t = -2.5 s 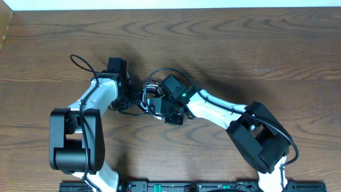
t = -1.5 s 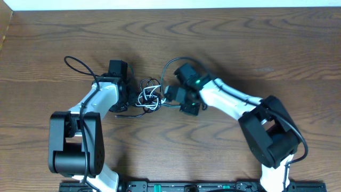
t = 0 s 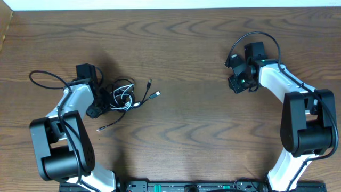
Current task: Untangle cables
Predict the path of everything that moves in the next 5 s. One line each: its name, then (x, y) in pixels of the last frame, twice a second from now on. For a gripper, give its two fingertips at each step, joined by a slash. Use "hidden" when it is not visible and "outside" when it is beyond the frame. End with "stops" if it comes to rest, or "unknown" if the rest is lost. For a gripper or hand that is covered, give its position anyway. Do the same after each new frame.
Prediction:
black cable: (124, 99) (138, 100) (154, 99) (161, 94) (161, 92) (162, 92) (163, 92) stops
white cable: (123, 99) (136, 101) (152, 99) (159, 95) (160, 94) stops
robot's left gripper: (105, 109)/(106, 108) (120, 103)/(121, 102) (140, 101)/(141, 101) (145, 83)/(145, 83) (146, 82)/(146, 82) (151, 83)/(151, 83) stops
robot's right gripper: (230, 87)/(235, 85) (198, 94)/(207, 90) (200, 90)/(200, 90) (198, 92)/(198, 92) (182, 80)/(184, 79) (173, 84)/(175, 86) (181, 97)/(191, 100) (186, 101)/(200, 100) (203, 107)/(218, 105) (180, 90)/(194, 86) (185, 94)/(199, 92)

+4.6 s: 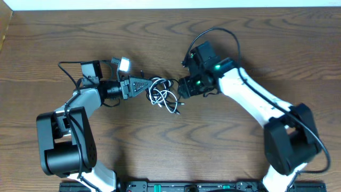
black cable: (164, 92) (167, 92) (168, 92) (168, 92) (168, 92) (168, 93) (165, 94) (169, 94) (180, 93) (191, 92) (204, 96)
white cable: (162, 94) (162, 94) (163, 95) (163, 95) (163, 95) (162, 95) (161, 94) (168, 94) (182, 94) (196, 94) (209, 97)
robot's left gripper: (151, 82)/(151, 82) (151, 82)/(151, 82) (151, 82)/(151, 82) (151, 82)/(151, 82) (151, 82)/(151, 82) (151, 82)/(151, 82) (151, 82)/(151, 82) (151, 82)/(151, 82) (151, 82)/(151, 82) (136, 81)/(137, 81) (128, 86)/(128, 86)
robot's right gripper: (178, 93)/(192, 89) (191, 95)/(205, 92) (207, 91)/(222, 88) (196, 88)/(209, 86) (178, 68)/(178, 68) (161, 79)/(161, 79) (155, 96)/(155, 96) (153, 87)/(153, 87) (154, 88)/(154, 88) (197, 92)/(197, 92) (215, 91)/(217, 91)

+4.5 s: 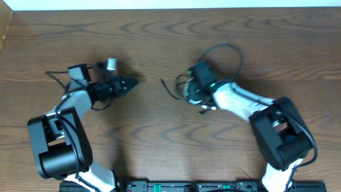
black cable: (191, 92) (204, 96) (215, 98) (217, 97) (222, 95) (223, 95) (224, 95) (220, 99) (208, 101) (199, 96) (199, 95)
white cable: (196, 94) (209, 97) (219, 99) (222, 97) (226, 95) (226, 92) (227, 92) (222, 97) (209, 101) (202, 99) (203, 98)
robot's left gripper: (136, 81)/(137, 81) (128, 86)/(128, 86) (134, 86)/(138, 82) (155, 90)/(160, 88) (175, 87)/(182, 87) (199, 81)/(207, 80) (206, 87)/(215, 86) (210, 94)/(211, 94) (201, 83)/(201, 83) (196, 90)/(197, 90) (200, 82)/(201, 82)
robot's right gripper: (197, 92)/(197, 92) (215, 91)/(217, 91) (205, 89)/(216, 87) (217, 87)/(230, 86) (220, 85)/(232, 83) (239, 80)/(256, 81) (241, 79)/(258, 80) (233, 78)/(252, 80) (223, 79)/(241, 79) (221, 78)/(222, 77) (211, 81)/(211, 81)

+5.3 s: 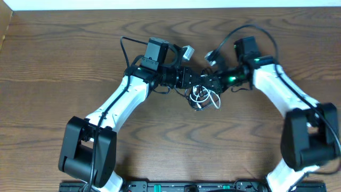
black cable: (197, 91) (198, 90) (190, 92) (186, 93) (189, 95) (192, 95) (194, 93) (196, 92) (197, 92) stops
white cable: (204, 95) (206, 92) (197, 89) (193, 85) (195, 85) (196, 87) (196, 87) (198, 85) (198, 85) (200, 86) (201, 86)
robot's left gripper: (203, 81)/(203, 81) (201, 77)/(202, 77) (191, 78)/(192, 77) (181, 75)/(181, 74) (188, 82)/(188, 81) (188, 82)/(188, 81) (187, 77)/(193, 70) (173, 101)/(185, 97) (176, 100)/(187, 97) (186, 98)/(197, 97) (190, 96)/(201, 96)
robot's right gripper: (200, 86)/(200, 86) (200, 87)/(200, 87) (210, 82)/(217, 78) (201, 87)/(211, 79) (189, 93)/(197, 84) (192, 89)/(194, 87) (198, 83)/(198, 83) stops

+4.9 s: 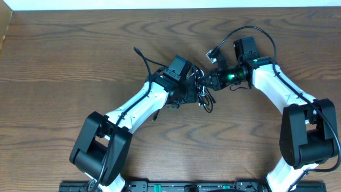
black cable: (199, 91) (199, 92) (199, 92) (199, 92) (203, 91) (204, 90) (205, 90) (198, 90) (206, 88) (203, 93) (196, 99)
white cable: (201, 86) (201, 86) (200, 86) (200, 86) (206, 86) (207, 86) (208, 87) (202, 88) (201, 88) (191, 98) (177, 110)
robot's left gripper: (187, 98)/(197, 97) (196, 96)/(205, 97) (198, 93)/(204, 93) (196, 93)/(200, 93) (193, 91)/(199, 91) (192, 86)/(201, 86) (195, 86)/(202, 86) (187, 95)/(188, 95) (181, 89)/(182, 89) (157, 90)/(158, 90) (149, 95)/(150, 94)
robot's right gripper: (199, 82)/(199, 82) (199, 82)/(199, 82) (199, 82)/(199, 82) (199, 82)/(199, 82) (199, 82)/(199, 82) (201, 82)/(201, 82) (201, 82)/(201, 82) (206, 81)/(206, 81) (221, 81)/(221, 81) (226, 81)/(226, 81) (224, 81)/(229, 80)

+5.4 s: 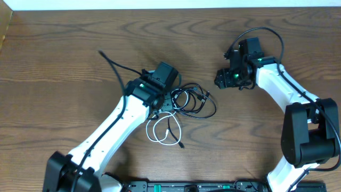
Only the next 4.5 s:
robot's left gripper: (150, 105)/(167, 103) (147, 94)/(163, 91) (160, 94)/(172, 92) (167, 97)/(174, 96) (166, 90)/(180, 89) (166, 90)/(181, 89) (166, 89)/(181, 88) (166, 89)/(181, 88) (172, 89)/(174, 89) (167, 88)/(168, 88)
robot's right gripper: (215, 82)/(229, 81) (202, 85)/(212, 82) (195, 88)/(199, 87) (191, 90)/(200, 86) (191, 90)/(208, 82) (191, 90)/(209, 82) (191, 90)/(209, 82) (191, 90)/(209, 82) (191, 90)/(209, 82) (187, 87)/(206, 87)

